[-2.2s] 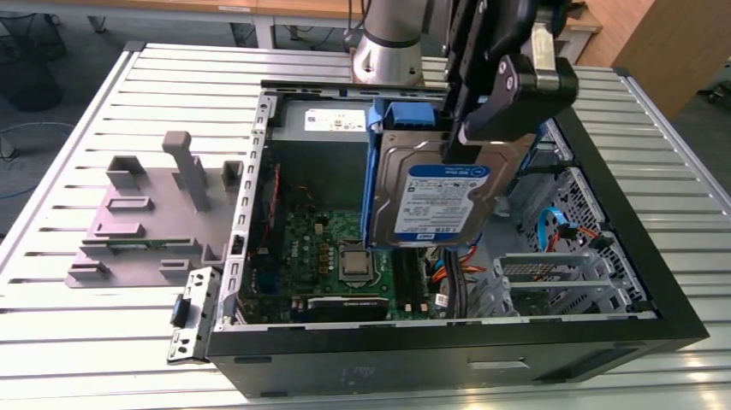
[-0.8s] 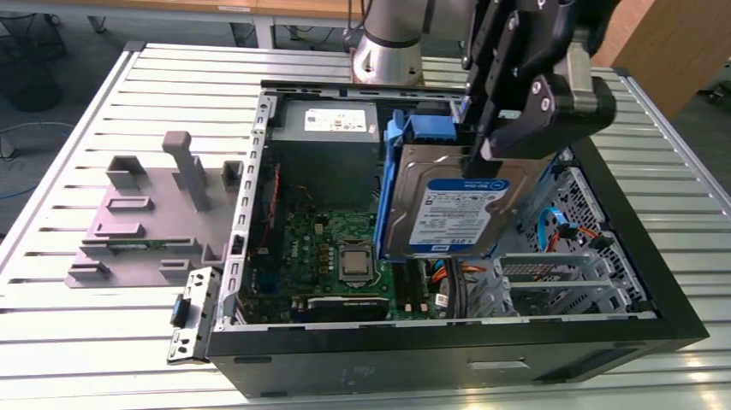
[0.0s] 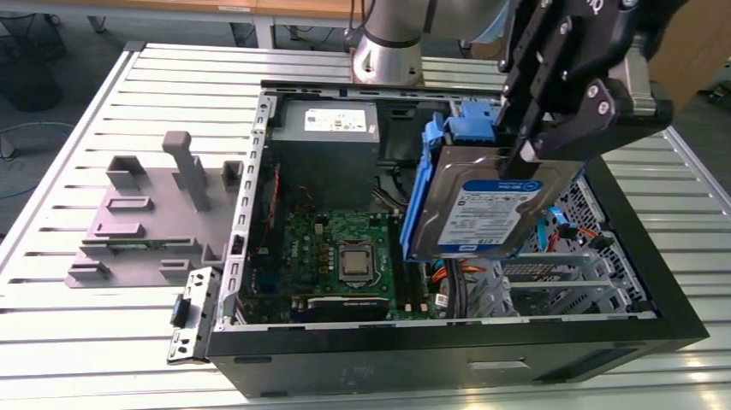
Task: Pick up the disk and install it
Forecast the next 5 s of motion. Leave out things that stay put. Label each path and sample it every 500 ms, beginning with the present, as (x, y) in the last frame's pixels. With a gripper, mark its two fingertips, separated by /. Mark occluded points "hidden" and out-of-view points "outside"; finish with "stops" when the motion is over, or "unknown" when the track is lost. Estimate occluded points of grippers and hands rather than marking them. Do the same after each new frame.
hard drive in blue caddy: (491, 190) (505, 191) (520, 191) (530, 193) (537, 195) (545, 197) (553, 199) (561, 201) (567, 203) (576, 205) (582, 207)
black robot gripper: (516, 175)/(508, 155) (536, 176)/(527, 156) (555, 177)/(545, 157) (569, 179)/(558, 159) (578, 182)/(567, 162) (587, 185)/(576, 165) (597, 187)/(586, 167) (606, 189)/(594, 169) (613, 192)/(601, 171) (622, 194)/(611, 173) (629, 196)/(617, 175)

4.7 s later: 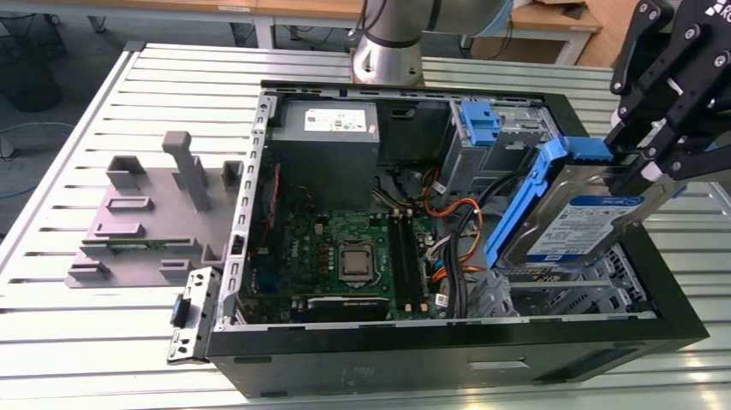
hard drive in blue caddy: (579, 206) (584, 207) (589, 208) (593, 209) stops
black robot gripper: (626, 195)/(614, 174) (632, 196)/(619, 176) (639, 198)/(627, 177) (644, 199)/(632, 179) (648, 201)/(635, 180) (649, 202)/(637, 181) (650, 203)/(638, 183) (651, 204)/(638, 183) (650, 205)/(637, 185) stops

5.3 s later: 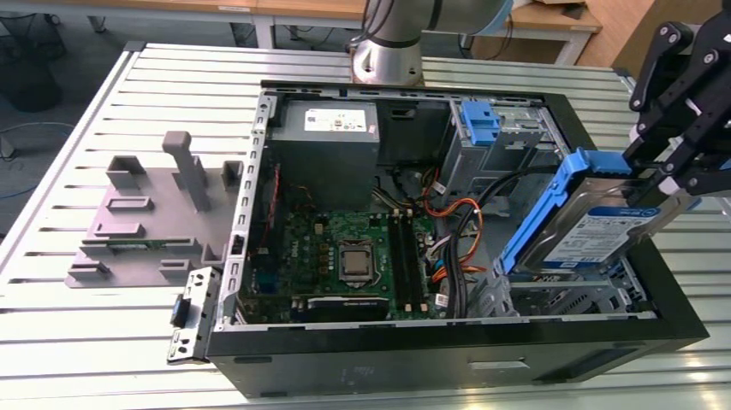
hard drive in blue caddy: (595, 214) (594, 216) (593, 219) (591, 221) (591, 222) (587, 225) (583, 228) (579, 232) (575, 237) (572, 242) (569, 245)
black robot gripper: (644, 207)/(632, 187) (641, 210)/(629, 190) (638, 213)/(627, 192) (636, 216)/(624, 195) (634, 218)/(623, 197) (628, 221)/(617, 201) (622, 226)/(611, 207) (614, 232)/(604, 214) (608, 238)/(599, 220) (602, 244)/(593, 226) (597, 248)/(588, 230)

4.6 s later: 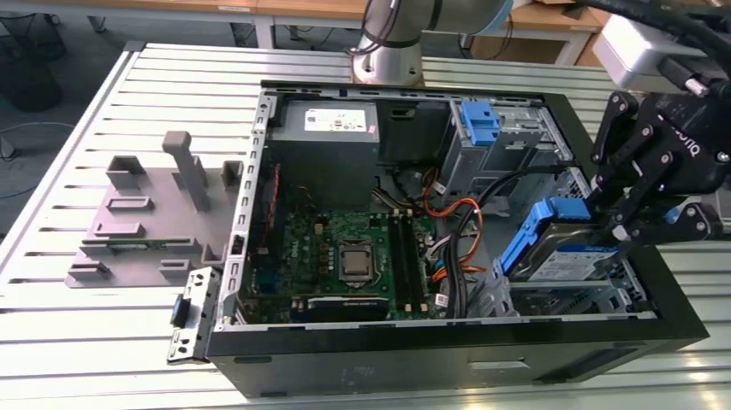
hard drive in blue caddy: (571, 243) (568, 245) (565, 248) (562, 251) (559, 256) (548, 271) (540, 281) stops
black robot gripper: (601, 245)/(592, 227) (596, 249)/(587, 230) (592, 252)/(583, 234) (587, 256)/(579, 238) (588, 258)/(575, 232) (589, 259)/(571, 231) (587, 257)/(567, 228) (582, 254)/(566, 222) (581, 252)/(565, 220) (579, 251)/(565, 219) (576, 246)/(563, 214)

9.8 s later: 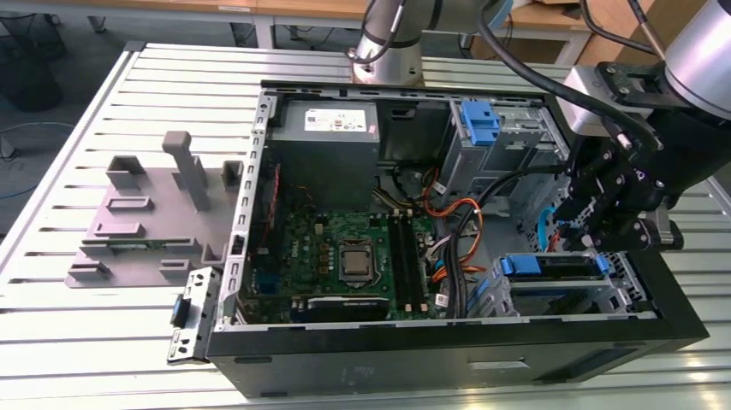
black robot gripper: (570, 248)/(559, 218) (567, 243)/(560, 224) (565, 239)/(562, 230) (565, 239)/(562, 230) (566, 242)/(562, 233) (566, 248)/(563, 239) (567, 253)/(564, 243) stops

